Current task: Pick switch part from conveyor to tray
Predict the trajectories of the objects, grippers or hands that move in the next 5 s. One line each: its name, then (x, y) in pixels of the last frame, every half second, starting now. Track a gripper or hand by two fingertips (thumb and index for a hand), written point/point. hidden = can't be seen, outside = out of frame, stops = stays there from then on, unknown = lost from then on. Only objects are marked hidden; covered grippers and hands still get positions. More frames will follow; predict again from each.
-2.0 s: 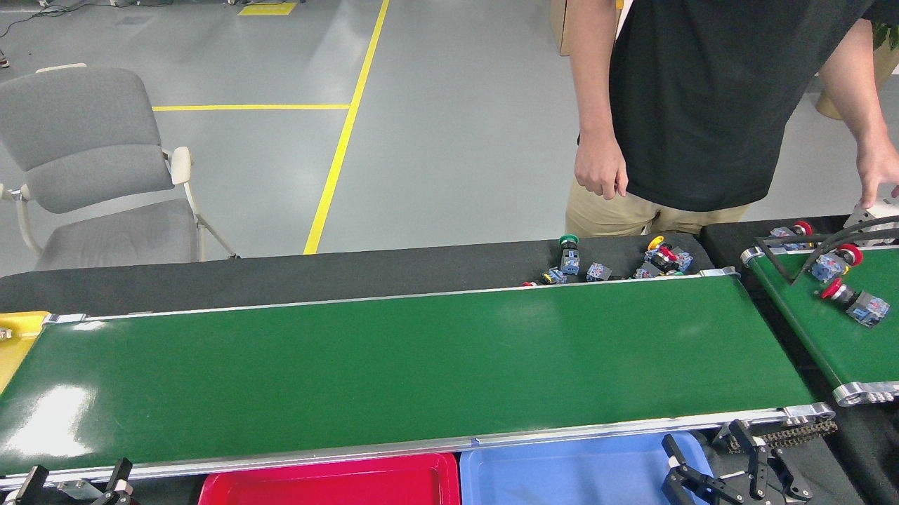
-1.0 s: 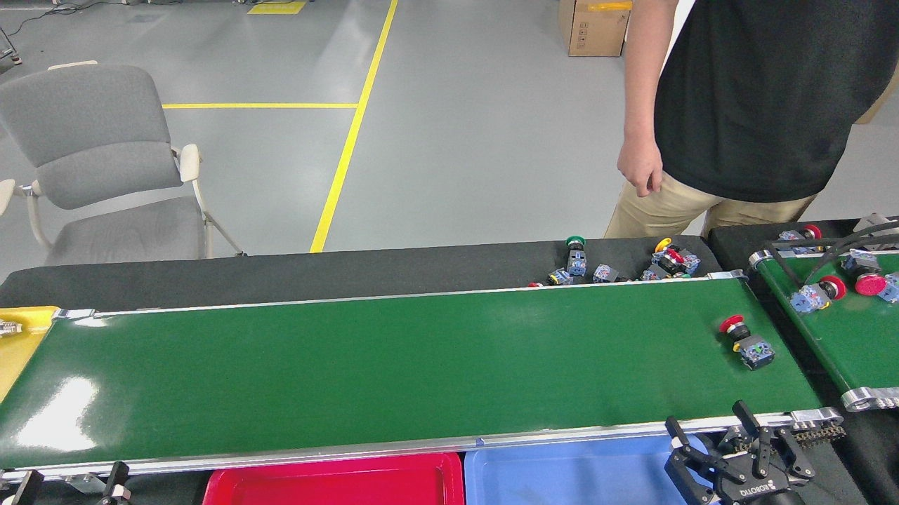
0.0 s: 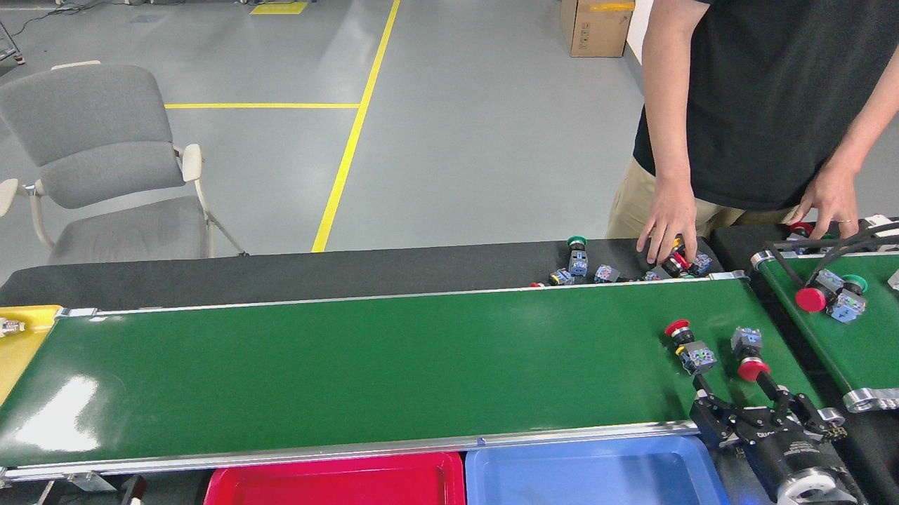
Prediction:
red push-button switch: (691, 348) (661, 351) (631, 352) (606, 345) (592, 339) (505, 403) hidden hidden hidden hidden hidden
red push-button switch: (749, 353) (719, 355) (679, 348) (651, 335) (635, 324) (606, 324) (585, 326) (555, 328) (531, 329) (505, 331) (473, 331)
red push-button switch: (820, 292) (804, 304) (759, 325) (725, 339) (697, 342) (666, 343) (645, 349) (612, 349) (589, 350) (564, 348) (530, 348)
green push-button switch: (847, 300) (834, 314) (782, 365) (745, 386) (717, 386) (683, 390) (658, 396) (629, 397) (609, 394) (568, 396) (444, 443)
white circuit breaker: (895, 282) (877, 292) (853, 297) (835, 307) (811, 311) (776, 327) (757, 337) (726, 338) (704, 341) (679, 343) (647, 343)
green push-button switch: (692, 264) (692, 263) (708, 243) hidden hidden (885, 320) (869, 331) (816, 358) (783, 373) (758, 380) (724, 378)
yellow push-button switch: (674, 258) (664, 256) (700, 230) hidden hidden hidden (891, 309) (859, 306) (828, 314) (796, 336) (760, 348)
red push-button switch: (798, 237) (798, 237) (817, 223) hidden hidden hidden hidden (881, 282) (871, 289) (858, 302) (828, 311)
green push-button switch: (577, 257) (577, 257) (579, 257) (582, 258) (583, 258) (583, 258) (582, 257) (582, 259) (596, 253) (696, 229) (874, 233)
red push-button switch: (656, 274) (654, 268) (665, 268) (670, 269) (671, 269) (670, 269) (658, 269) (634, 273) (661, 257) (777, 244) (885, 318)
green push-button switch: (562, 278) (562, 278) (563, 278) (565, 278) (566, 278) (566, 278) (573, 279) (574, 279) (578, 266) (673, 234) (875, 226)
green push-button switch: (607, 275) (607, 275) (609, 275) (611, 276) (612, 276) (611, 276) (618, 278) (617, 265) (656, 252) (732, 236) hidden
hand on the left: (687, 241)/(691, 262) (675, 238)/(680, 259) (704, 216)/(694, 235) (807, 229)/(816, 254) (870, 211)/(858, 237) (649, 212)/(631, 221) (580, 235)/(568, 254) (573, 256)/(564, 278) (589, 254)/(570, 269) (704, 211)/(681, 224) (896, 180)/(878, 208)
hand on the right: (788, 223)/(813, 238) (789, 224)/(815, 239) (812, 207)/(832, 219) outside outside (789, 202)/(796, 217) (683, 245)/(689, 264) (642, 258)/(652, 280) (671, 246)/(680, 265) (750, 209)/(746, 223) outside
robot's left gripper: (64, 484)/(140, 481) (64, 483)/(140, 480) (65, 482)/(140, 478) (76, 476)/(150, 474) (77, 476)/(150, 474) (77, 478)/(151, 475) (117, 472)/(186, 474) (193, 449)/(255, 461) (141, 455)/(209, 457) (129, 462)/(198, 463) (131, 461)/(200, 462)
robot's right gripper: (762, 378)/(702, 380) (739, 371)/(682, 375) (681, 361)/(628, 374) (629, 345)/(607, 352) (606, 349)/(605, 350) (543, 385)/(542, 386) (466, 439)/(437, 503) (689, 445)/(630, 449) (636, 403)/(576, 412) (590, 378)/(581, 380) (452, 430)/(415, 493)

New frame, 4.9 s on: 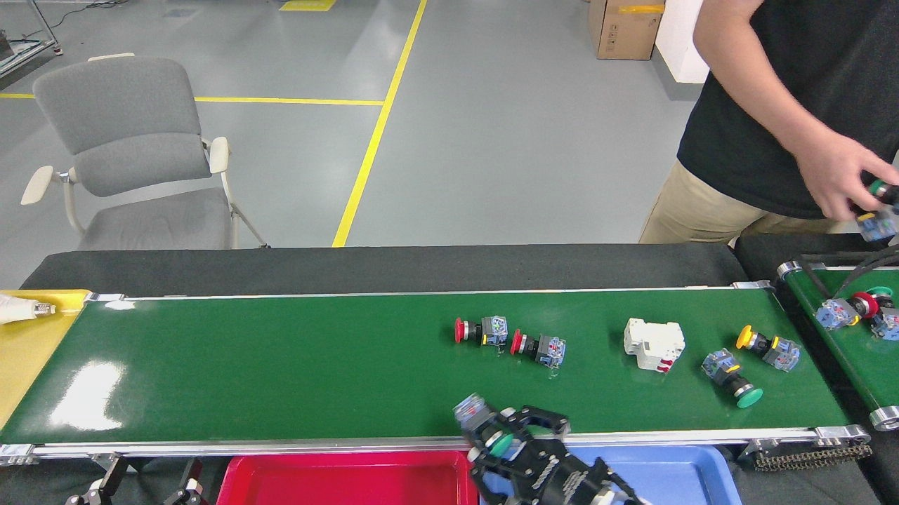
red push-button switch: (480, 331) (447, 332) (410, 334) (386, 334) (354, 334) (333, 334) (309, 336) (354, 449) (391, 498) stops
red push-button switch: (538, 348) (503, 348) (465, 349) (439, 349) (412, 348) (392, 347) (367, 349) (361, 368) (341, 375) (311, 374) (278, 373)
green push-button switch: (483, 425) (317, 502) hidden hidden hidden hidden hidden hidden hidden hidden hidden
white circuit breaker: (655, 342) (620, 344) (582, 343) (556, 342) (523, 343) (493, 344) (460, 345) (434, 347) (410, 348) (382, 348) (350, 348)
green push-button switch: (732, 379) (695, 377) (655, 375) (625, 376) (562, 384) hidden hidden hidden hidden hidden hidden
yellow push-button switch: (768, 348) (733, 346) (694, 344) (668, 345) (637, 346) (606, 346) (572, 348) (548, 351) (523, 352) (494, 352) (461, 352)
red push-button switch: (846, 311) (771, 311) (725, 301) (700, 302) (670, 304) (641, 303) (611, 304) (589, 306) (567, 308) (541, 309) (510, 310)
green push-button switch: (882, 208) (845, 314) (776, 312) (749, 318) (719, 321) (688, 321) (656, 321) (633, 324) (610, 328) (581, 328) (549, 328)
red push-button switch: (885, 318) hidden (867, 295) (858, 303) (827, 320) (768, 348) (725, 356) (702, 362) (679, 365) (626, 364) (508, 401)
green push-button switch: (875, 226) hidden (874, 274) (864, 282) (843, 294) (820, 311) (771, 315) (746, 321) (726, 325) (699, 326) (668, 326)
red push-button switch: hidden hidden hidden hidden (884, 293) (861, 293) (831, 298) (808, 317) (796, 335) (771, 342) (738, 343)
green push-button switch: hidden hidden hidden hidden hidden (884, 306) (861, 308) (830, 335) (792, 381) (746, 391) (702, 390)
white circuit breaker: hidden hidden hidden hidden hidden hidden (895, 299) (885, 308) (869, 316) (846, 323) (814, 331)
hand on the left: (896, 180)/(878, 208) outside (775, 222)/(768, 234) (781, 227)/(773, 239) (761, 233)/(774, 248) (746, 235)/(770, 252) (740, 233)/(765, 251) (751, 236)/(776, 255) (759, 236)/(784, 257) stops
robot's left gripper: (129, 462)/(198, 463) (156, 456)/(222, 460) (326, 361)/(384, 376) (335, 344)/(389, 356) (331, 341)/(384, 351) (307, 333)/(359, 338) (309, 329)/(324, 329) (333, 426)/(376, 458) (297, 453)/(349, 485) (147, 453)/(214, 453) (196, 369)/(247, 389)
robot's right gripper: (497, 405)/(454, 457) (530, 416)/(478, 453) (712, 431)/(646, 433) (640, 371)/(592, 378) (588, 369)/(581, 371) (456, 444)/outside (609, 405)/(554, 429) (743, 436)/(676, 436) (718, 382)/(656, 387) (643, 357)/(631, 359) (497, 377)/(458, 421)

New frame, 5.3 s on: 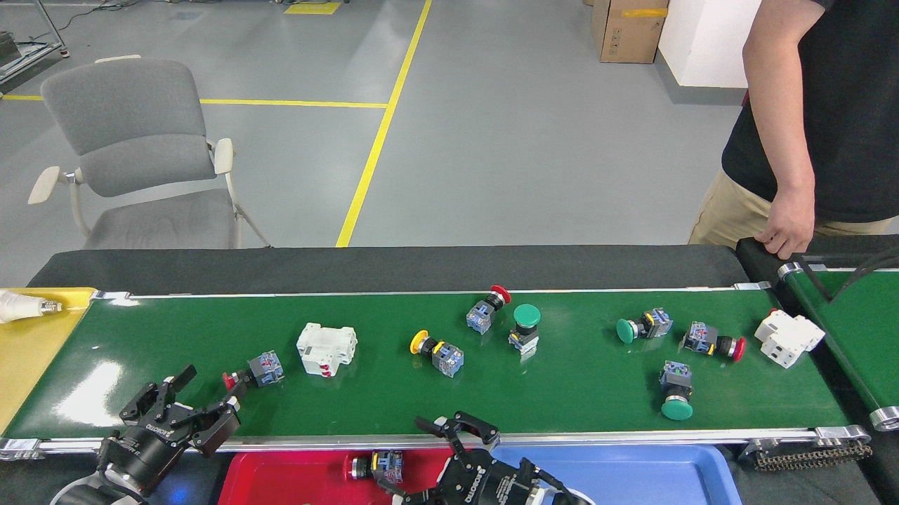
red push-button switch: (254, 373) (218, 384) (258, 405) hidden hidden hidden hidden hidden hidden hidden hidden
white circuit breaker: (326, 348) (285, 354) (272, 356) (247, 355) (219, 355) (185, 357) (149, 359) (127, 356) (173, 312) (200, 316) (215, 320)
yellow push-button switch: (437, 352) (397, 355) (372, 356) (345, 356) (316, 356) (282, 358) (247, 360) (218, 361) (184, 353) (162, 353) (127, 361)
red push-button switch: (487, 310) (447, 310) (425, 311) (401, 311) (374, 311) (343, 313) (309, 315) (281, 316) (257, 315) (233, 312) (195, 317)
green push-button switch: (524, 328) (484, 328) (459, 330) (433, 330) (404, 331) (371, 332) (337, 333) (307, 334) (280, 333) (253, 332) (216, 335)
green push-button switch: (645, 325) (603, 323) (580, 325) (556, 327) (528, 327) (496, 328) (463, 328) (434, 328) (408, 328) (382, 328) (349, 331)
red push-button switch: (714, 342) (672, 337) (651, 340) (626, 342) (596, 343) (563, 344) (530, 344) (501, 344) (474, 344) (445, 345) (412, 346)
green push-button switch: (676, 390) (633, 386) (607, 385) (577, 374) (486, 444) (427, 495) stops
white circuit breaker: (788, 337) (745, 330) (724, 335) (700, 338) (673, 339) (640, 339) (607, 338) (578, 339) (551, 328) (530, 311) (632, 411)
hand on the left: (759, 237)/(784, 258) (741, 233)/(764, 251) (750, 235)/(774, 253) (757, 237)/(780, 257) (759, 237)/(782, 258) (753, 236)/(777, 256) (748, 236)/(772, 254) (749, 236)/(773, 255) (755, 236)/(779, 256) (761, 238)/(786, 259) (752, 236)/(775, 256)
robot's left gripper: (197, 371)/(243, 386) (223, 377)/(239, 381) (308, 439)/(315, 443) (371, 476)/outside (157, 452)/(224, 443) (138, 400)/(202, 388) (127, 374)/(179, 361) (118, 359)/(130, 356) (163, 305)/(172, 304) (192, 321)/(201, 321) (207, 329)/(217, 330)
robot's right gripper: (421, 424)/(385, 486) (666, 446)/(607, 456) (639, 402)/(579, 411) (588, 371)/(580, 372) (490, 403)/(447, 453) (535, 409)/(485, 447) (682, 401)/(620, 406) (611, 347)/(554, 359) (588, 334)/(535, 345) (532, 313)/(525, 315) (648, 417)/(634, 422)

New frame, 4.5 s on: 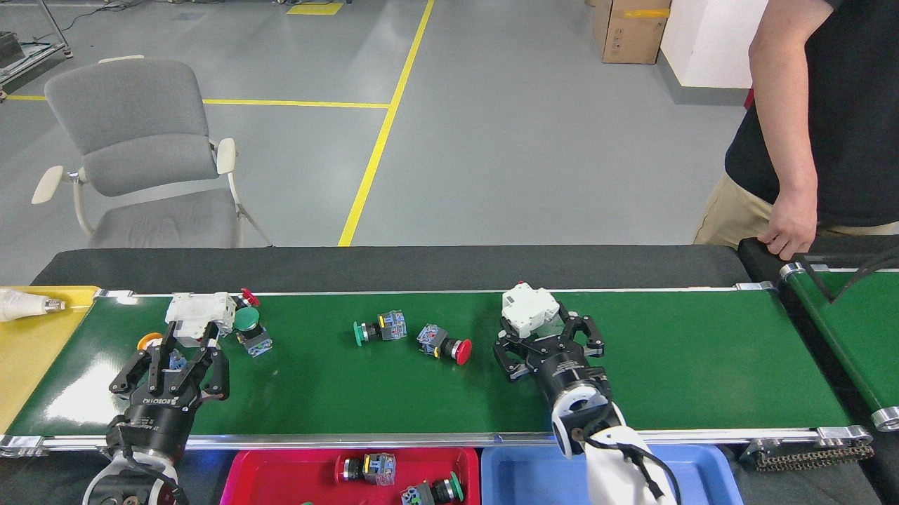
white circuit breaker: (201, 317) (216, 320) (493, 449) (538, 495) (567, 502) stops
yellow push-button switch: (162, 353) (125, 362) (88, 369) (53, 372) (19, 383) hidden hidden hidden hidden hidden hidden
red push-button switch: (232, 311) (193, 317) (158, 321) (127, 324) (104, 321) (71, 322) (33, 330) (11, 338) (5, 346) stops
green push-button switch: (251, 332) (214, 335) (176, 341) (143, 344) (118, 341) (83, 343) (46, 346) (15, 368) hidden hidden hidden
red push-button switch: (365, 469) (360, 473) (357, 476) (355, 478) (359, 476) (358, 477) stops
green push-button switch: (381, 328) (347, 331) (310, 335) (278, 338) (253, 336) (220, 338) (185, 341) (153, 343) (112, 349) (83, 350) (52, 351)
red push-button switch: (444, 345) (410, 346) (374, 351) (342, 352) (317, 352) (282, 354) (246, 355) (212, 352) (178, 356) (272, 434) (328, 475)
white circuit breaker: (530, 310) (637, 416) (664, 497) (662, 498) (660, 498) (657, 499) stops
hand on the left: (761, 238)/(787, 260) (752, 236)/(775, 256) (749, 234)/(773, 253) (743, 232)/(770, 250) (695, 194)/(696, 203) (606, 147)/(596, 153) (535, 116)/(525, 124) (458, 110)/(448, 118) (330, 150)/(319, 157) (146, 220)/(134, 230) outside
hand on the right: outside outside outside outside (832, 219)/(846, 224) (760, 193)/(772, 199) (643, 178)/(653, 187) (508, 198)/(515, 210) (461, 227)/(469, 237) (364, 223)/(377, 230) (322, 215)/(335, 219)
robot's left gripper: (193, 322)/(202, 322) (210, 330)/(219, 331) (468, 458)/(479, 470) (478, 441)/(529, 494) (179, 431)/(247, 429) (237, 391)/(300, 398) (244, 369)/(303, 369) (180, 353)/(240, 342) (169, 348)/(185, 344) (258, 408)/(294, 419) (233, 448)/(287, 467)
robot's right gripper: (532, 312)/(525, 314) (650, 421)/(637, 427) (721, 484)/outside (774, 455)/(703, 457) (744, 442)/(676, 450) (724, 437)/(660, 443) (715, 438)/(651, 446) (713, 436)/(649, 444) (718, 420)/(654, 431) (730, 416)/(665, 424) (747, 415)/(679, 421)

